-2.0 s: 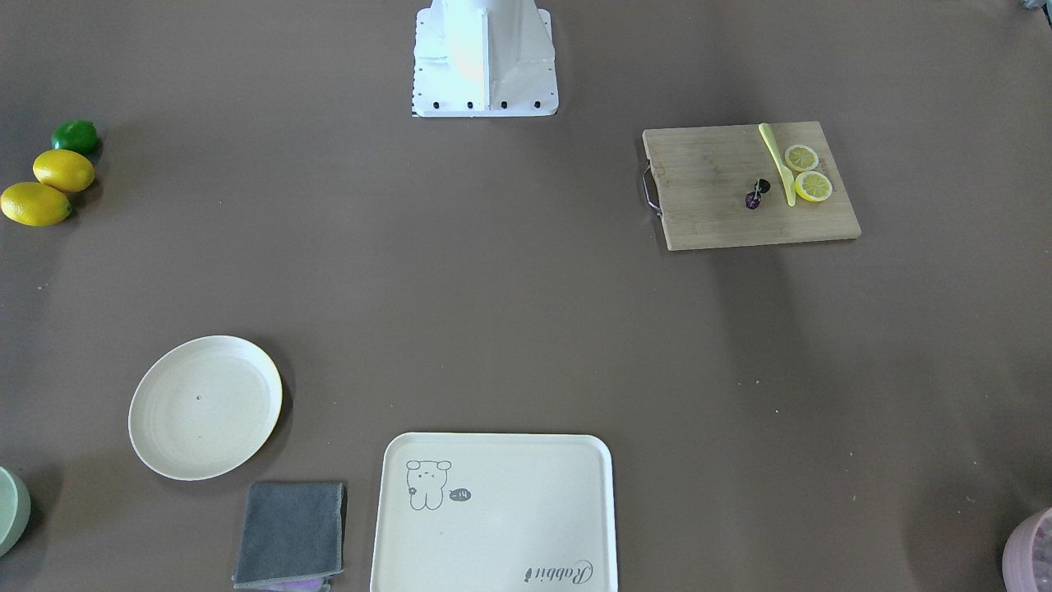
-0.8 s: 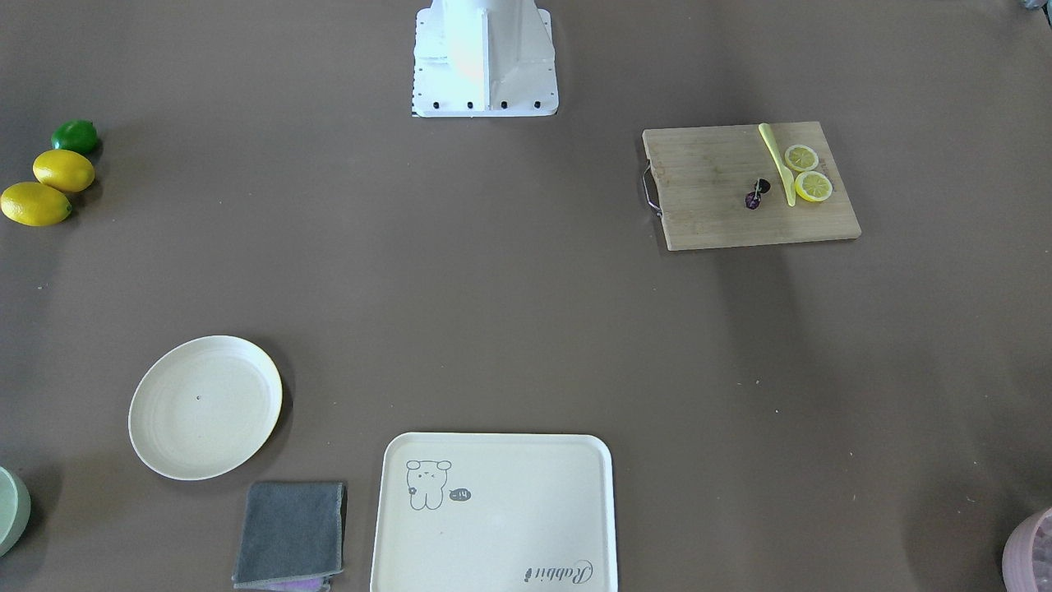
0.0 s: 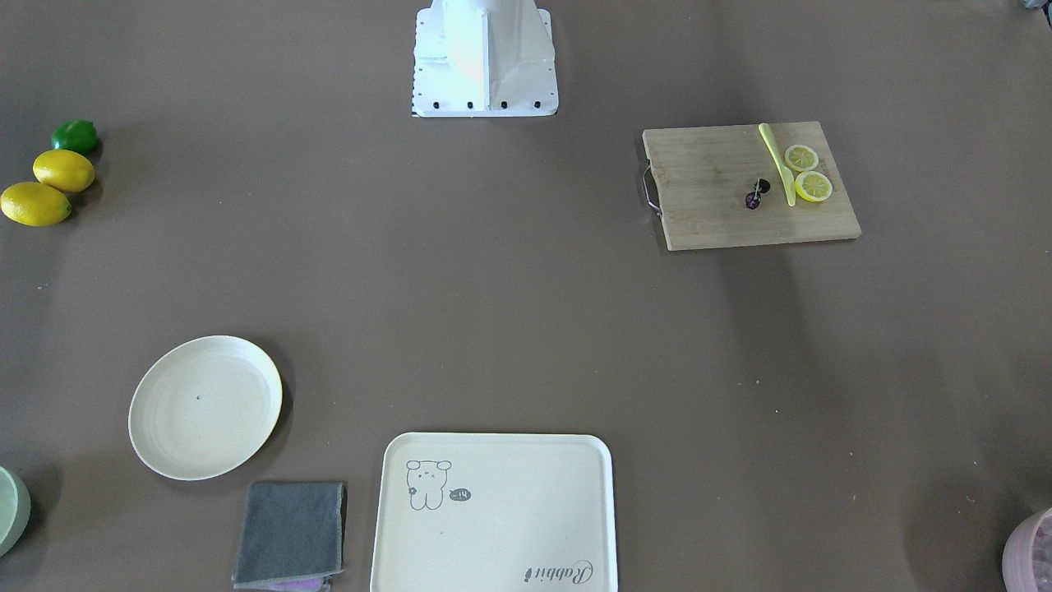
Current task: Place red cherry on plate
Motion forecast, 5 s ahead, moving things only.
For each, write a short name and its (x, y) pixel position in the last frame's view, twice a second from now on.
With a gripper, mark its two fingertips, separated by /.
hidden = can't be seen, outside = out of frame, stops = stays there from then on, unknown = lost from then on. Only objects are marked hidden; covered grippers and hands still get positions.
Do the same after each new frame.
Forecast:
robot's right gripper: outside outside outside outside outside outside outside (76, 379)/(2, 394) (159, 389)/(92, 399) (164, 395)/(99, 404) (172, 398)/(129, 403)

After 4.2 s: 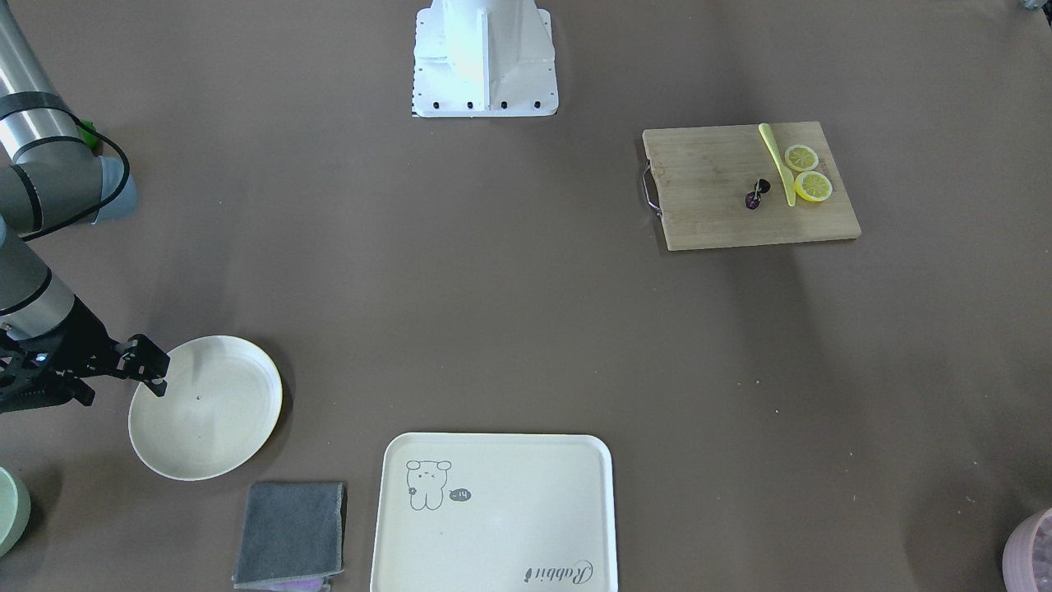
round white plate: (205, 406) (215, 404) (224, 402) (233, 400) (241, 407) (305, 383) (374, 356) (435, 331) (464, 314) (493, 297) (508, 288)
robot's right gripper: (162, 393)/(96, 402) (167, 395)/(104, 404) (170, 401)/(148, 403) (164, 409)/(158, 409) (168, 412)/(165, 412) (183, 400)/(181, 400) (289, 357)/(287, 358) (414, 323)/(412, 324) (443, 299)/(441, 299) (452, 293)/(430, 299) (428, 306)/(373, 321)

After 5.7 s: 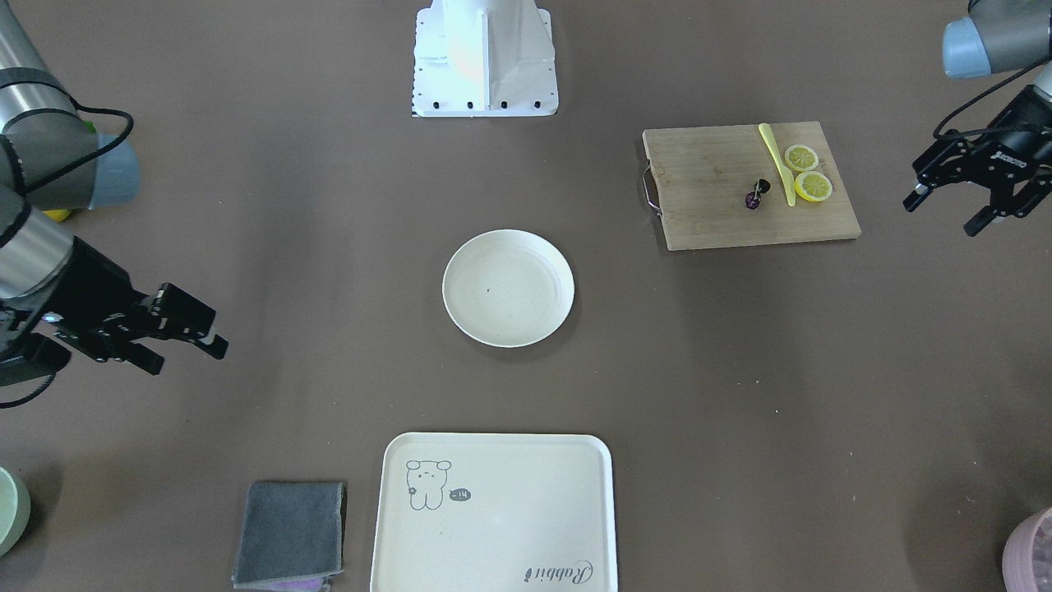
pair of dark red cherries: (758, 194) (758, 194) (758, 194) (758, 194) (758, 194) (758, 194) (755, 193) (751, 191) (731, 197) (703, 206) (584, 240)
robot's left gripper: (970, 233)/(912, 210) (868, 199)/(812, 178) (812, 192)/(758, 173) (791, 192)/(744, 175) (783, 196)/(745, 182) (771, 195)/(751, 188) (767, 192)/(748, 185) (758, 185)/(756, 184) (765, 183)/(764, 182) (707, 201)/(706, 200) (570, 240)/(568, 239)
robot's right gripper: (228, 351)/(169, 367) (132, 343)/(73, 359) (121, 342)/(62, 357) (119, 344)/(60, 358) (117, 346)/(58, 359) stops

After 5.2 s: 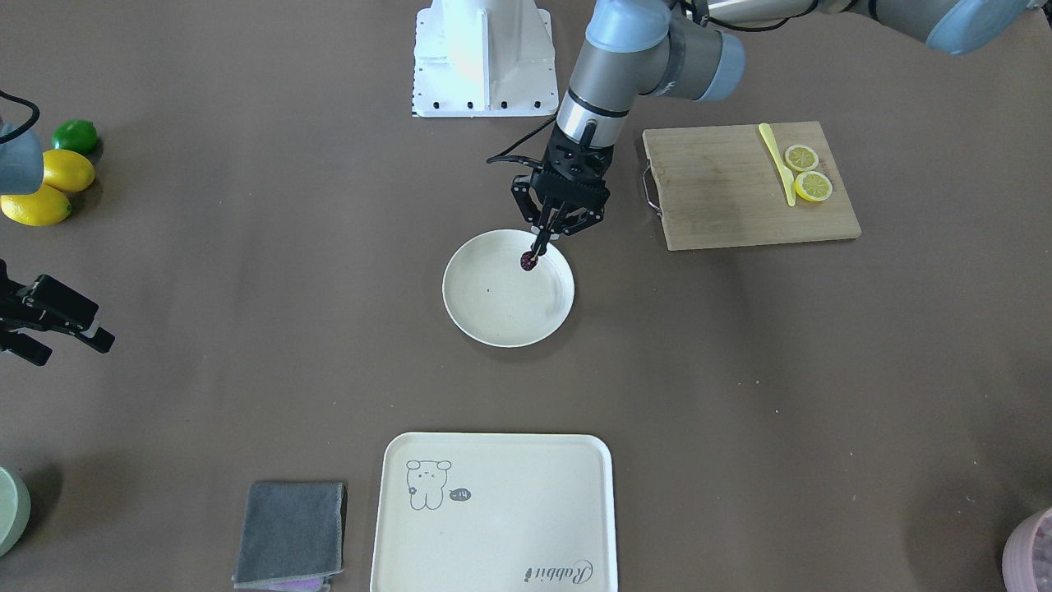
pair of dark red cherries: (533, 255) (515, 266) (504, 273) stops
robot's left gripper: (542, 247)/(541, 246) (510, 260)/(509, 259) (518, 267)/(503, 262) (569, 277)/(508, 262) (699, 334)/(627, 319) (796, 361)/(722, 350) (903, 353)/(830, 346) outside/(1005, 281) outside outside outside
robot's right gripper: (109, 347)/(50, 360) (111, 345)/(52, 358) (112, 344)/(53, 357) (102, 337)/(44, 349) (31, 331)/outside outside outside outside stops

